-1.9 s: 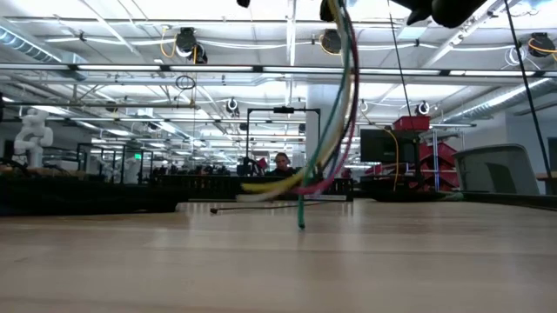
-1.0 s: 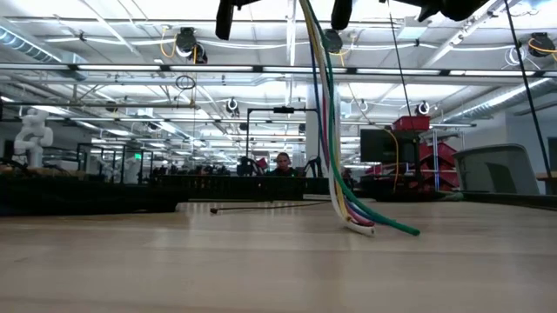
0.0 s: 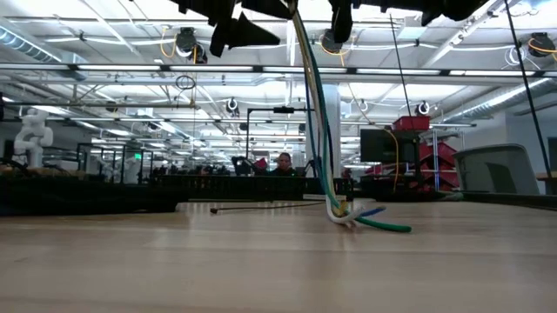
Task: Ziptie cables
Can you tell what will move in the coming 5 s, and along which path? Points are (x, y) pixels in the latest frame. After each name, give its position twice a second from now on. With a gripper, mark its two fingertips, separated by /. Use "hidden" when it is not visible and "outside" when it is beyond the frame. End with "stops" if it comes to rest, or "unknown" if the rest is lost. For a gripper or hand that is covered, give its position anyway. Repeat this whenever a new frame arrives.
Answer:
multicolored cable bundle: (320, 135) (310, 158) (300, 182) (295, 192) (293, 194) (291, 196) (287, 197) stops
black zip tie: (294, 4) (278, 49) (262, 93) (254, 119) (251, 133) (249, 145) (247, 150) (248, 150) (248, 153) stops
black zip tie: (274, 207) (282, 207) (291, 208) (301, 208) (312, 207) (323, 207) (335, 207) stops
robot's left gripper: (280, 40)/(292, 16) (261, 75)/(274, 58) (249, 90)/(260, 76) (201, 129)/(214, 112) (185, 118)/(203, 112) (172, 158)/(194, 150) (211, 163)/(231, 151) (220, 175)/(222, 172) (229, 166)/(229, 167) (245, 180)/(242, 183) (236, 177)/(234, 180)
robot's right gripper: outside (294, 27)/(294, 27) (263, 96)/(263, 96) (261, 106)/(261, 106) (238, 140)/(238, 140) (249, 152)/(249, 152) (247, 147)/(247, 147) (249, 143)/(249, 143) (245, 151)/(245, 151) stops

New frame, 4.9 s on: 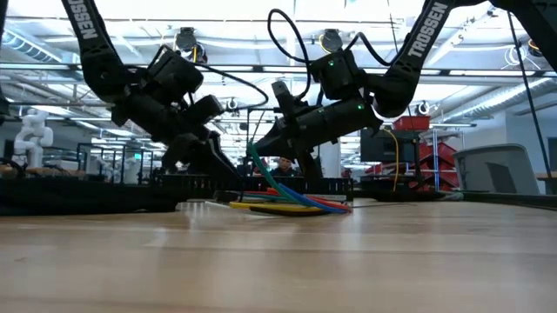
robot's left gripper: (238, 176)/(235, 179) (235, 181)/(232, 184) (237, 181)/(234, 184) (239, 187)/(236, 190) (241, 188)/(238, 192) (243, 188)/(241, 192) (243, 188)/(242, 190) (242, 189)/(242, 189) (243, 180)/(243, 181) (232, 184)/(230, 186) (238, 183)/(233, 190)

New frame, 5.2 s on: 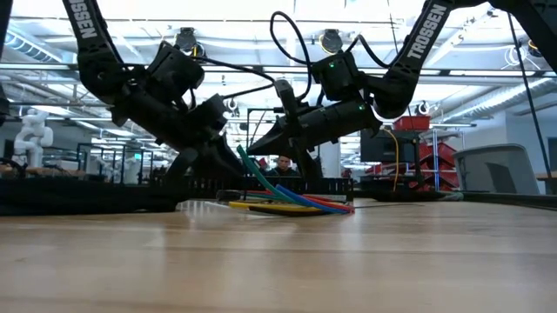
robot's left gripper: (244, 173)/(241, 180) (244, 180)/(240, 187) (243, 181)/(239, 188) (248, 183)/(243, 192) (248, 185)/(246, 188) (250, 183)/(249, 184) (248, 175)/(248, 176) (240, 171)/(238, 173) (247, 174)/(242, 181) (252, 186)/(248, 194) (251, 188)/(247, 195)

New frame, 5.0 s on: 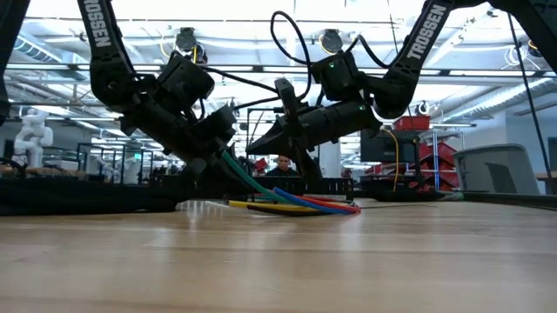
black zip tie: (248, 156) (248, 156) (248, 156) (248, 156) (248, 155) (248, 151) (248, 144) (251, 158) stops
robot's left gripper: (251, 188)/(247, 195) (248, 194)/(247, 196) (253, 194)/(252, 195) (256, 191)/(255, 192) (255, 192)/(255, 192) (250, 208)/(250, 208) (252, 209)/(252, 209) (240, 191)/(240, 194) (234, 174)/(231, 179) (248, 188)/(242, 199) (254, 173)/(250, 185)
robot's right gripper: (247, 150)/(247, 150) (247, 150)/(247, 150) (247, 150)/(247, 150) (247, 149)/(247, 149) (246, 147)/(246, 147) (246, 143)/(246, 143) (247, 134)/(247, 134) (250, 151)/(250, 151) stops

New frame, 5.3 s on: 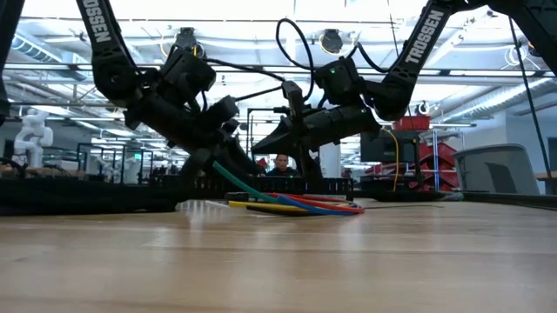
black zip tie: (252, 160) (252, 160) (252, 160) (252, 159) (250, 157) (243, 152) (220, 135) (214, 130) stops
robot's left gripper: (257, 175)/(253, 184) (256, 180)/(251, 189) (255, 184)/(250, 193) (257, 186)/(255, 188) (249, 167)/(248, 169) (244, 160)/(244, 161) (207, 178)/(207, 178) (195, 151)/(195, 151) (179, 132)/(179, 132) (171, 142)/(171, 142) (171, 142)/(171, 142)
robot's right gripper: (252, 150)/(252, 150) (252, 149)/(252, 149) (252, 149)/(252, 149) (252, 149)/(252, 149) (252, 149)/(252, 149) (246, 144)/(246, 144) (239, 140)/(239, 140) (253, 164)/(254, 167) (272, 163)/(279, 170) (289, 186)/(298, 190) (289, 201)/(300, 203)

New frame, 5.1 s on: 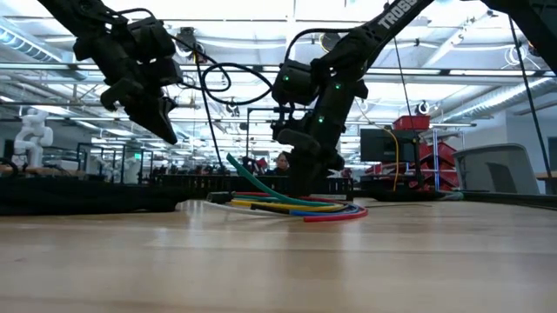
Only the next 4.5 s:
multicolored cable bundle: (287, 202) (289, 203) (287, 210) (286, 216) (288, 219) stops
black zip tie: (213, 130) (235, 149) (259, 161) (270, 157) (279, 150) (286, 145) (292, 139) stops
black zip tie: (349, 208) (351, 209) (356, 213) (360, 217) stops
robot's left gripper: (171, 142)/(171, 142) (167, 145)/(167, 145) (164, 146)/(164, 146) (177, 147)/(177, 147) (175, 148)/(175, 148) (174, 149)/(174, 149) (205, 116)/(204, 116) (233, 111)/(221, 109) (194, 156)/(172, 157) (203, 157)/(179, 160)
robot's right gripper: (289, 204)/(301, 205) (302, 225)/(303, 225) (296, 231)/(297, 231) (299, 230)/(299, 230) (292, 225)/(299, 231) (276, 185)/(287, 199) (315, 110)/(325, 122) (345, 69)/(353, 92) (337, 56)/(348, 85) (305, 65)/(320, 99)

